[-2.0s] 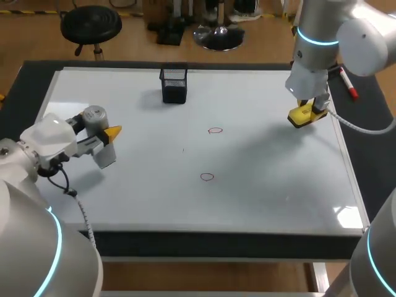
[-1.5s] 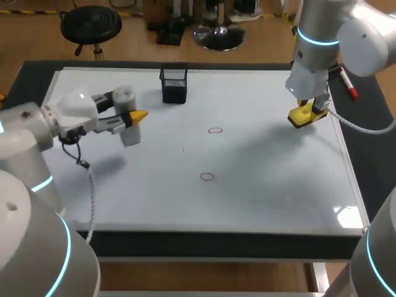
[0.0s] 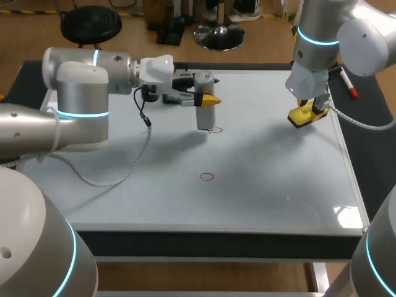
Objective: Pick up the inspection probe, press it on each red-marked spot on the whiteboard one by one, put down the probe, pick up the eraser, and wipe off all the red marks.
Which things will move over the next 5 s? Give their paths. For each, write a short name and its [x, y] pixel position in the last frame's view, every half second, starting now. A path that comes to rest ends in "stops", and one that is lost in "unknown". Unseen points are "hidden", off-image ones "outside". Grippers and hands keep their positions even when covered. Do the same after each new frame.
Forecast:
gray cylindrical inspection probe: [205, 101] [211, 101] [215, 103] [215, 103] [214, 95] [211, 76] [207, 51] [203, 37] [203, 35] stops
yellow whiteboard eraser: [308, 114] [308, 114] [308, 114] [308, 114] [308, 114] [308, 114] [308, 114] [308, 114] [308, 114] [308, 114] [296, 115]
robot's left gripper: [215, 88] [221, 89] [225, 91] [225, 91] [226, 89] [222, 65] [218, 37] [213, 25] stops

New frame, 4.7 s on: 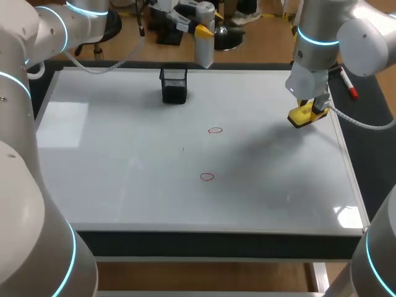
yellow whiteboard eraser: [308, 114] [289, 116] [269, 117] [242, 121] [216, 125] [208, 127] [202, 129] [206, 129] [218, 128] [232, 125] [249, 117]
robot's right gripper: [308, 113] [304, 112] [269, 115] [237, 120] [217, 122] [205, 124] [202, 127] [206, 127] [219, 127] [231, 124] [248, 114]

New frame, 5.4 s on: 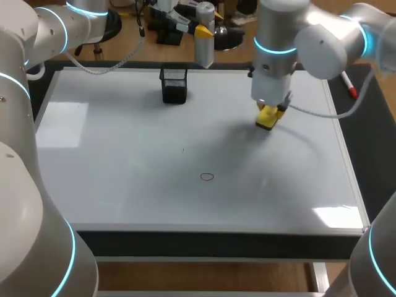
gray cylindrical inspection probe: [205, 35] [205, 35] [205, 35] [205, 35] [205, 37] [206, 46] [204, 65] [200, 85] [196, 106] [200, 124] [202, 134]
yellow whiteboard eraser: [270, 115] [298, 116] [306, 119] stops
robot's left gripper: [215, 24] [215, 24] [215, 24] [215, 24] [215, 26] [217, 36] [215, 54] [208, 78] [204, 100] [209, 118] [211, 135]
robot's right gripper: [271, 112] [299, 114] [308, 116] stops

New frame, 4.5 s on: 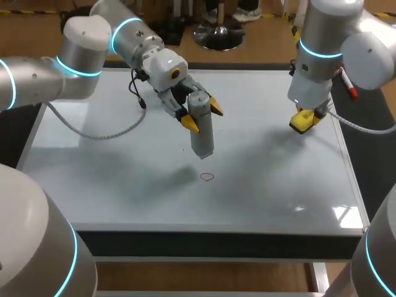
gray cylindrical inspection probe: [200, 124] [202, 134] [204, 144] [206, 152] [205, 153] [203, 151] [193, 139] [171, 126] [146, 113] [123, 102] [112, 101]
robot's left gripper: [209, 118] [211, 135] [216, 145] [214, 147] [215, 149] [214, 148] [203, 136] [176, 111] [151, 101] [128, 96] [119, 94]

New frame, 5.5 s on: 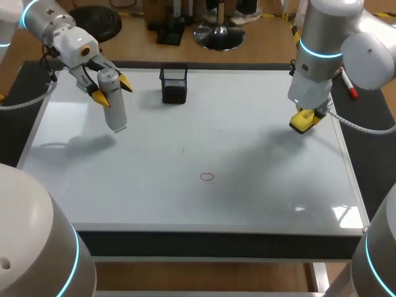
yellow whiteboard eraser: [306, 119] [306, 119] [278, 132] [248, 151] [223, 167] [206, 174] [196, 175] [198, 173] [212, 171] [225, 169] [229, 159]
robot's right gripper: [309, 116] [308, 116] [281, 129] [250, 148] [223, 164] [203, 174] [193, 174] [197, 173] [211, 170] [225, 168] [230, 159]

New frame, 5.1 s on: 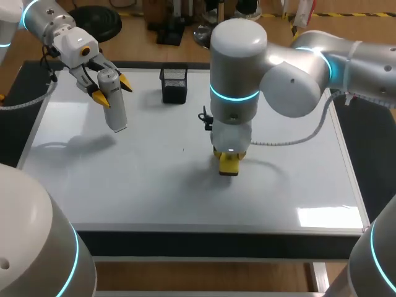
yellow whiteboard eraser: [230, 157] [231, 153] [231, 145] [232, 130] [230, 113] [227, 101] [222, 96] stops
robot's right gripper: [229, 156] [231, 152] [230, 149] [232, 129] [230, 111] [227, 99] [221, 94] [221, 94] [221, 94] [223, 95] [231, 91]

